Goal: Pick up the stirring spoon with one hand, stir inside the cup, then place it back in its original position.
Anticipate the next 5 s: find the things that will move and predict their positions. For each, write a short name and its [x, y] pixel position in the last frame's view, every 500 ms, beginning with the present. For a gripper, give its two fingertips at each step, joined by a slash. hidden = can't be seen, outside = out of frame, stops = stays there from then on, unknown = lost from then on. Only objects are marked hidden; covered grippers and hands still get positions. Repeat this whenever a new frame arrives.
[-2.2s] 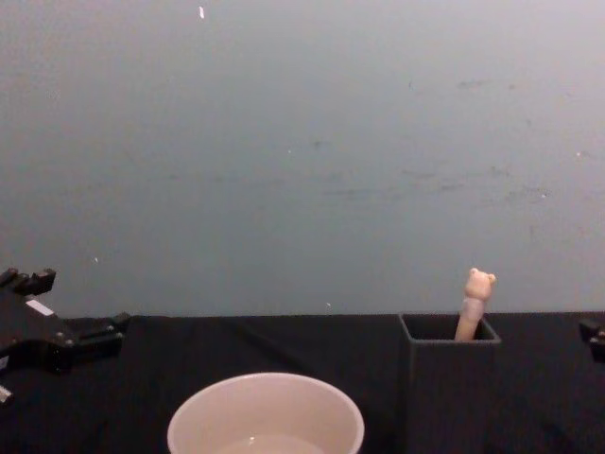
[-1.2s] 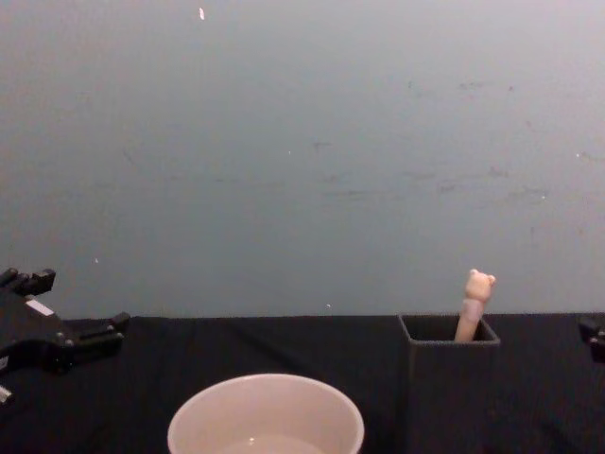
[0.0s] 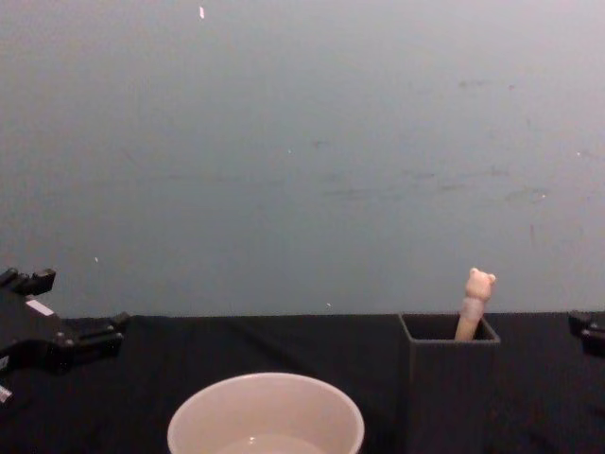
metal spoon with pink bear handle: [458, 358] [458, 358] [458, 358] [458, 358] [458, 358] [458, 358] [459, 358] [457, 352] [452, 323] [462, 256] [450, 199]
robot's right gripper: [580, 322]/outside [546, 302]/outside [494, 303]/[548, 288] [443, 306]/[497, 292] [438, 305]/[492, 291] [445, 302]/[484, 292] [461, 299]/[474, 296] [461, 298]/[473, 294] [448, 263]/[460, 259] [472, 174]/[484, 170] [472, 116]/[484, 112]

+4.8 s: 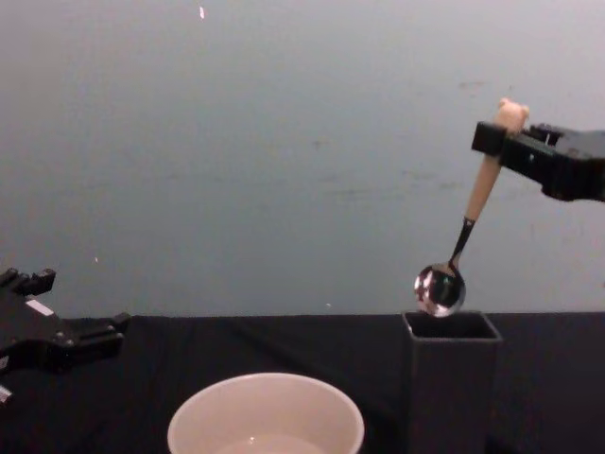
metal spoon with pink bear handle: [473, 211] [418, 194] [330, 240] [313, 291] [296, 342] [299, 363] [299, 383] [287, 394] [285, 371] [313, 374] [298, 397]
robot's right gripper: [483, 135]/[495, 131] [423, 116]/[435, 111] [318, 169]/[329, 161] [281, 256]/[292, 245] [274, 301]/[285, 288] [292, 295]/[304, 283] [312, 309]/[323, 296] [253, 335]/[264, 321] [260, 306]/[272, 293] [303, 306]/[314, 293] [293, 333]/[304, 319]

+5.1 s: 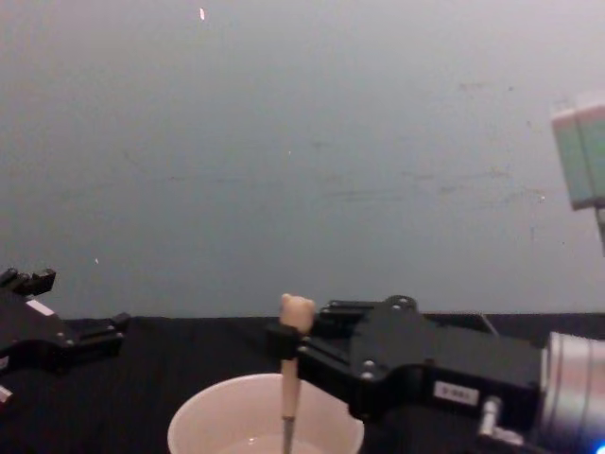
metal spoon with pink bear handle: [289, 404] [269, 387] [294, 372] [301, 392] [263, 397] [264, 376] [293, 366] [310, 385] [282, 409] [280, 380] [284, 343]
robot's right gripper: [274, 335]/[286, 321] [246, 324]/[258, 311] [281, 307]/[292, 295] [294, 321]/[305, 309] [237, 341]/[249, 327] [244, 302]/[256, 290] [279, 296]/[290, 285] [301, 321]/[313, 309] [245, 346]/[257, 332] [237, 310]/[250, 298] [263, 288]/[275, 277]

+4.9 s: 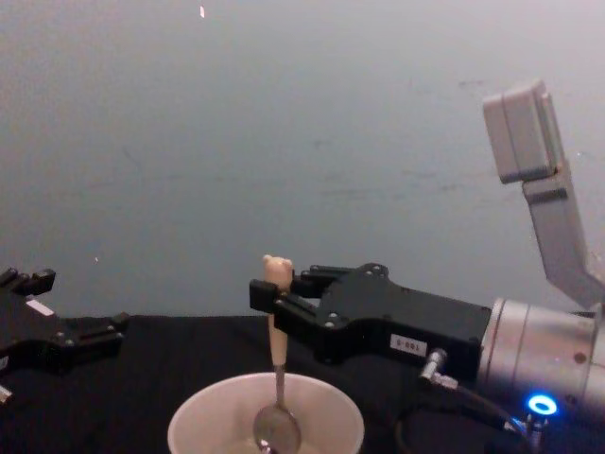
metal spoon with pink bear handle: [278, 357] [310, 287] [344, 231] [384, 228] [425, 225] [457, 231] [454, 273] [452, 314] [450, 343] [448, 353] [450, 355]
robot's right gripper: [260, 292]/[272, 281] [282, 244]/[295, 234] [350, 127]/[363, 120] [435, 89]/[446, 82] [454, 135]/[465, 127] [456, 153]/[466, 146] [448, 212]/[459, 205] [439, 263]/[450, 257] [438, 282]/[449, 276] [435, 297]/[446, 291] [429, 298]/[448, 287]

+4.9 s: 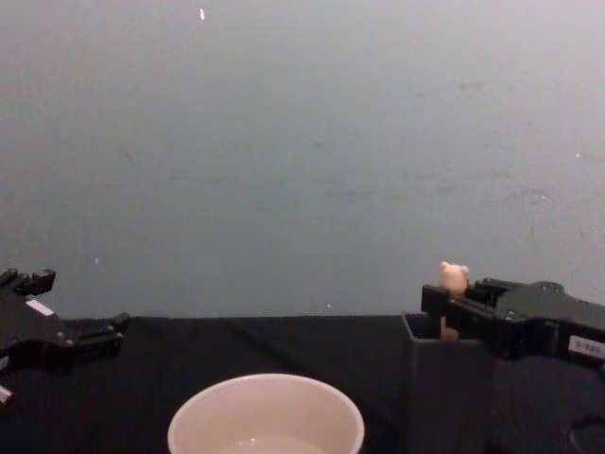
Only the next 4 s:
metal spoon with pink bear handle: [449, 356] [456, 354] [460, 353] [463, 352] stops
robot's right gripper: [431, 297]/[447, 288] [418, 302]/[456, 280] [414, 302]/[463, 274] [436, 188]/[492, 166] [522, 231]/[592, 214] [498, 331]/[564, 311] [499, 328]/[564, 307] stops

